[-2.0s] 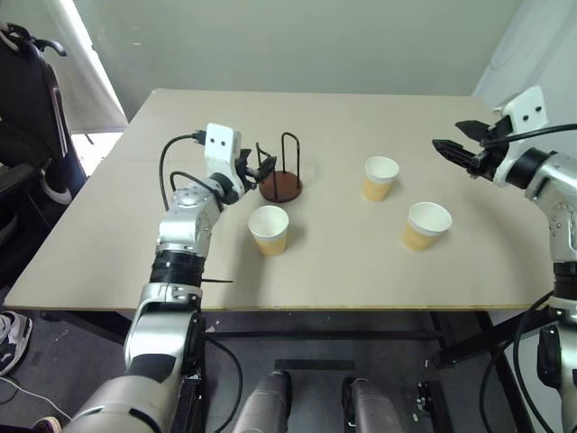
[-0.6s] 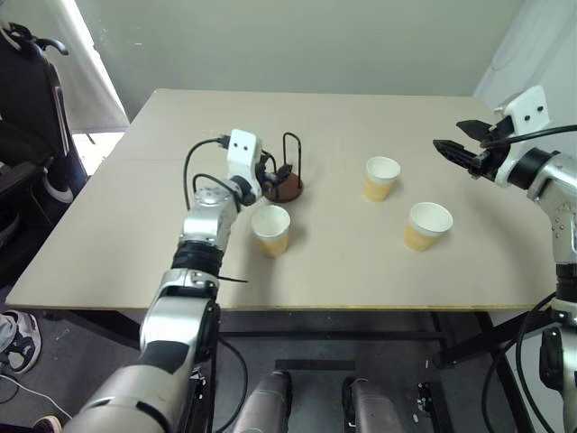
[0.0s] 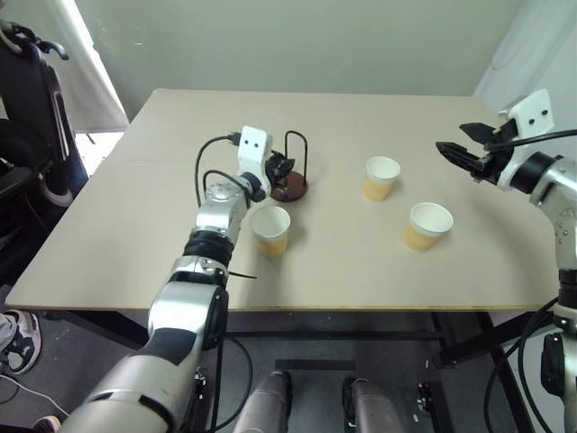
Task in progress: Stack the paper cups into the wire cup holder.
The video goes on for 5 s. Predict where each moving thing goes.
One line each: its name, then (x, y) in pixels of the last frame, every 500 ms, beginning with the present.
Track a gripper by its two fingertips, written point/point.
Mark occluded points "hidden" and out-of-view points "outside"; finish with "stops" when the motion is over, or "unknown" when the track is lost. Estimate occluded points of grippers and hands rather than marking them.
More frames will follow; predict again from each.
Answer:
wire cup holder with wooden base: (288, 170) (295, 173) (325, 197) (339, 204) (350, 220) (354, 225) (354, 225) (360, 225) stops
left gripper: (285, 157)/(294, 161) (296, 161)/(298, 163) (323, 184)/(326, 188) (335, 191)/(338, 194) (347, 206)/(350, 210) (352, 213)/(353, 216) (350, 203)/(362, 231) (353, 198)/(359, 233) (329, 197)/(332, 232) (299, 174)/(302, 211) (288, 164)/(295, 199)
right gripper: (459, 126)/(435, 143) (461, 127)/(437, 143) (463, 126)/(439, 142) (466, 124)/(442, 142) (467, 124)/(442, 141) (467, 127)/(442, 144) (470, 126)/(444, 143) (473, 126)/(449, 144) (467, 134)/(444, 152) (448, 127)/(433, 151) (419, 153)/(412, 180)

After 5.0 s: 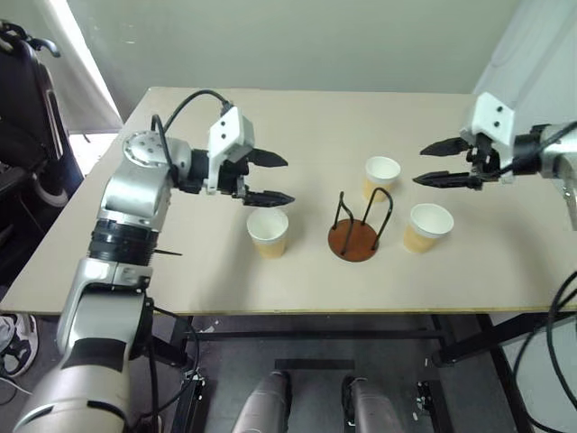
yellow and white paper cup: (380, 179) (380, 179) (380, 179) (380, 179) (376, 174) (360, 148) (371, 168) (374, 188) (358, 222) stops
left gripper: (288, 164)/(295, 199) (280, 157)/(289, 190) (276, 155)/(286, 188) (275, 156)/(285, 189) (276, 158)/(286, 191) (282, 161)/(291, 194) (293, 165)/(300, 198) (293, 165)/(300, 198) (286, 160)/(294, 194) (265, 188)/(257, 227) (270, 209)/(259, 246)
right gripper: (419, 153)/(412, 180) (404, 147)/(397, 185) (395, 155)/(387, 191) (387, 168)/(382, 192) (381, 175)/(377, 185) (371, 151)/(363, 164) (381, 173)/(376, 186) (384, 193)/(380, 205) (362, 170)/(362, 190) (397, 170)/(397, 191) (419, 179)/(421, 199)

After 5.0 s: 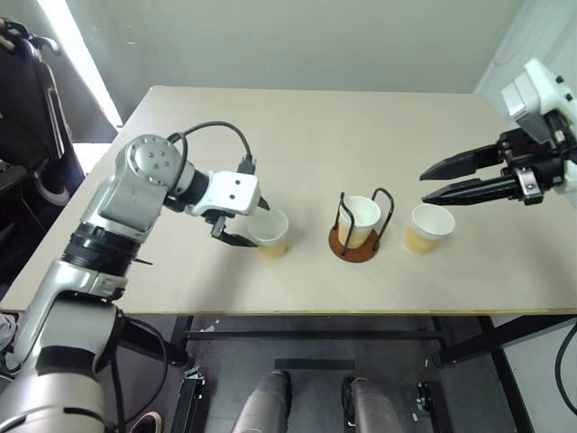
yellow and white paper cup: (270, 231) (275, 227) (280, 224) (279, 186) (297, 171) (331, 160) (358, 163) (373, 170) (373, 184) (371, 187) (371, 213)
left gripper: (270, 209)/(259, 246) (274, 216)/(271, 242) (279, 223)/(283, 238) (279, 186)/(286, 199) (297, 170)/(302, 186) (331, 160)/(336, 175) (357, 162)/(362, 178) (372, 169)/(376, 185) (373, 183)/(377, 198) (372, 185)/(376, 200) (381, 182)/(367, 218)
right gripper: (419, 179)/(421, 199) (422, 180)/(424, 201) (424, 181)/(426, 202) (431, 171)/(431, 191) (444, 186)/(444, 203) (451, 179)/(444, 223) (445, 183)/(437, 229) (439, 188)/(430, 235) stops

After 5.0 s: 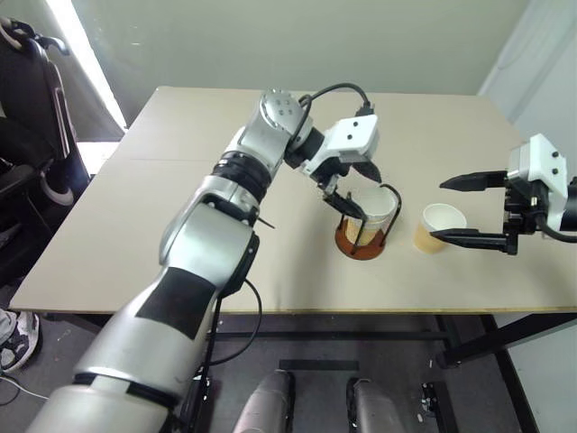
yellow and white paper cup: (438, 228) (438, 228) (435, 226) (435, 226) (429, 220) (409, 190) (388, 160) (378, 182) (370, 204) stops
left gripper: (381, 182)/(367, 218) (382, 158)/(374, 198) (320, 119)/(324, 155) (307, 134)/(311, 168) (304, 142)/(307, 176) (304, 147)/(307, 181) (305, 152)/(307, 187) (304, 154)/(307, 189) (303, 157)/(307, 191) (296, 141)/(310, 168) (252, 139)/(279, 154)
right gripper: (439, 186)/(429, 234) (444, 187)/(431, 232) (439, 207)/(431, 244) (437, 227)/(432, 248) (437, 222)/(423, 237) (419, 193)/(403, 211) (400, 164)/(383, 184) (378, 171)/(369, 193) (354, 172)/(353, 199) (435, 129)/(413, 139) (472, 160)/(448, 162)

